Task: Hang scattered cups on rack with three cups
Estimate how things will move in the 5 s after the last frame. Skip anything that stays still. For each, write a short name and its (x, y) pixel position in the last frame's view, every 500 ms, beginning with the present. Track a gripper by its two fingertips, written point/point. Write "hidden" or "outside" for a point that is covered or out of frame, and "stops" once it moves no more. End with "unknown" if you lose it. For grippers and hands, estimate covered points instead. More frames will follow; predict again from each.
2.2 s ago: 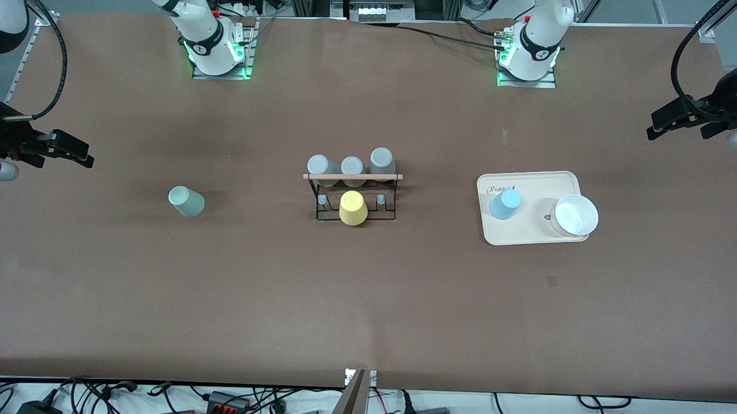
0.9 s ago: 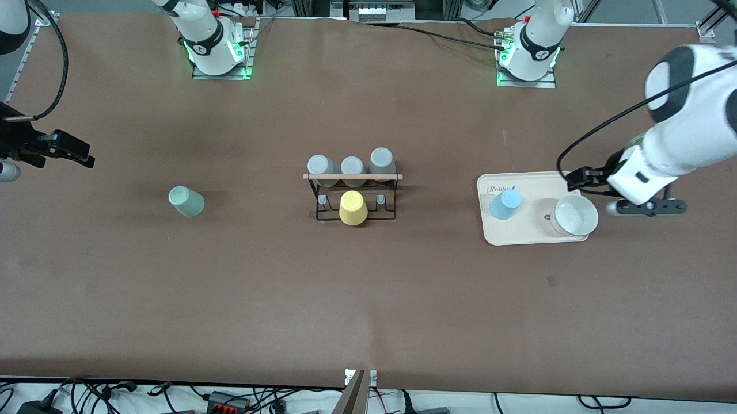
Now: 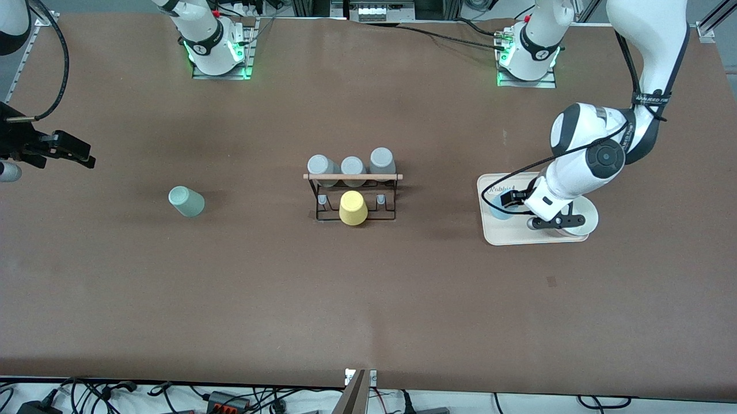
blue cup: (506, 204) (506, 204) (505, 204) (505, 209) (505, 213) (483, 215) (446, 214) (409, 214) (386, 208) hidden hidden
robot's left gripper: (507, 205)/(538, 203) (496, 201)/(526, 198) (499, 199)/(521, 197) (502, 207)/(523, 205) (507, 209)/(530, 205) (477, 200)/(501, 195) (432, 196)/(455, 188) (397, 206)/(419, 196) (377, 198)/(398, 187) (370, 195)/(391, 185) (370, 200)/(389, 190)

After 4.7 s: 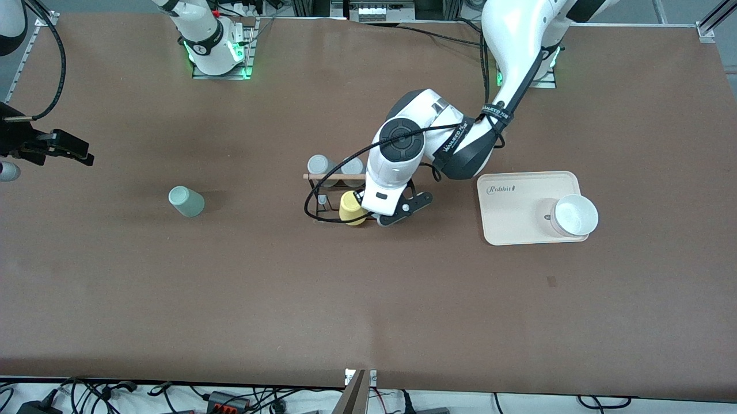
robot's left gripper: (368, 200)/(388, 189) (370, 200)/(390, 190) (371, 200)/(391, 190) (372, 202)/(395, 190) (390, 205)/(416, 189) (467, 210)/(501, 193) (535, 210)/(575, 194) (604, 200)/(648, 190) (633, 171)/(683, 168) (640, 146)/(691, 143) (655, 148)/(708, 146)
robot's right gripper: (46, 161)/(90, 162) (45, 161)/(90, 162) (45, 161)/(90, 162) (46, 161)/(90, 162) (46, 161)/(90, 162) (54, 165)/(98, 165) (65, 172)/(107, 172) (83, 182)/(122, 182) (108, 198)/(145, 197) (148, 209)/(181, 209) (164, 205)/(194, 205)

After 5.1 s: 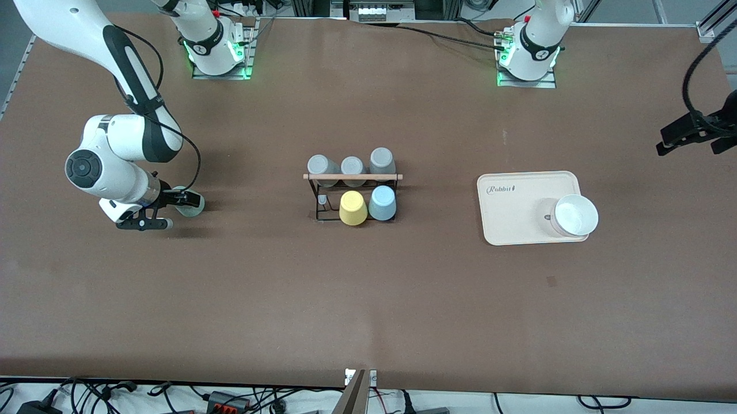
mint green cup: (187, 201) (187, 201) (183, 204) (192, 210) (251, 206) (288, 204) (310, 204) (322, 204) stops
robot's left gripper: (660, 150)/(712, 149) (662, 152)/(712, 151) (659, 149)/(710, 149) (667, 136)/(719, 136) (652, 135)/(705, 137) (652, 136)/(705, 138) (643, 136)/(695, 138) stops
robot's right gripper: (165, 204)/(195, 204) (166, 201)/(196, 201) (171, 199)/(191, 200) (160, 204)/(184, 205) (236, 196)/(261, 196) (293, 187)/(317, 192) (303, 189)/(326, 195) (307, 196)/(329, 201) (312, 194)/(334, 199) (307, 194)/(337, 202) (276, 195)/(311, 206)

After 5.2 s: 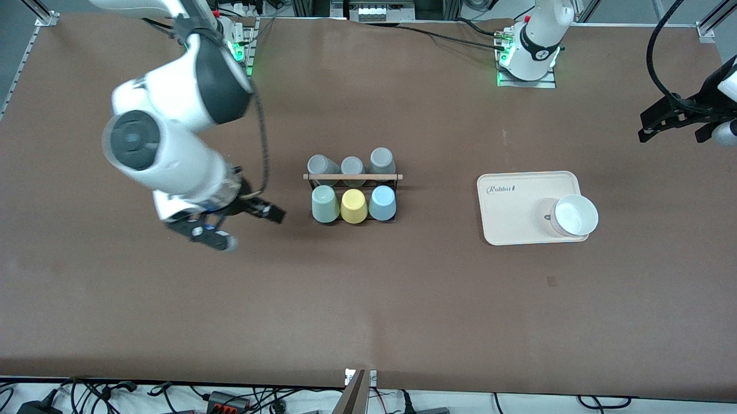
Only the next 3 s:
robot's left gripper: (643, 138)/(696, 138) (641, 143)/(693, 143) (656, 147)/(709, 147) stops
robot's right gripper: (243, 204)/(278, 218) (120, 219)/(157, 230) (25, 204)/(74, 207) (25, 191)/(73, 193) (45, 166)/(91, 168) stops

